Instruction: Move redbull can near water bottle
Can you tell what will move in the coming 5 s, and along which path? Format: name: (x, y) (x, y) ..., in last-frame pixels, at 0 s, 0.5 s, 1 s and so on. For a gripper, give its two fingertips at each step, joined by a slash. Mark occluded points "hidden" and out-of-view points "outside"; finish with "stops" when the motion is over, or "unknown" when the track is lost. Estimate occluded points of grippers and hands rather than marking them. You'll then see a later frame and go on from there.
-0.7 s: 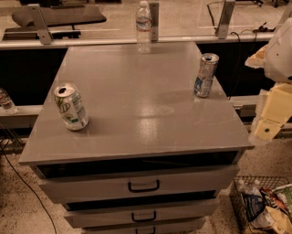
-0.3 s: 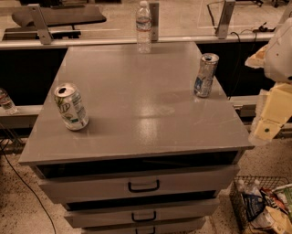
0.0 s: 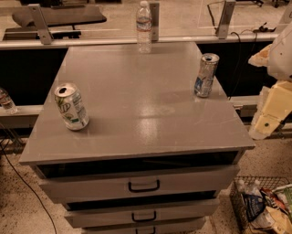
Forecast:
silver and blue Red Bull can: (206, 75) (206, 75) (206, 75) (206, 75) (206, 75) (208, 73) (212, 67) (221, 51) (218, 47) (211, 40) (195, 27)
robot gripper: (255, 135)/(250, 61) (254, 119)/(259, 57) (236, 106)/(253, 54) (221, 96)/(236, 55) (206, 89)/(219, 59) (197, 81)/(207, 62) (201, 70)/(206, 60) (209, 53)/(214, 44) (207, 50)/(211, 41) (201, 43)/(205, 34) (186, 30)/(191, 22)

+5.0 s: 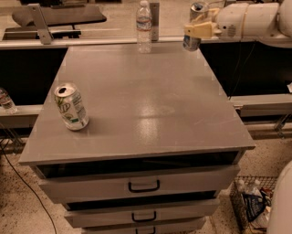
silver and blue Red Bull can: (195, 27) (181, 23) (173, 22) (169, 24) (167, 28) (164, 31) (160, 33) (159, 36) (158, 39) stops
robot gripper: (186, 30)/(191, 22) (171, 25)/(177, 18) (163, 23)/(169, 17) (159, 24)/(165, 18) (156, 28)/(163, 22) (154, 31)/(161, 25) (151, 33)/(158, 27) (148, 36)/(156, 29) (145, 39)/(157, 29) (141, 44)/(159, 27) (144, 44)/(167, 24)

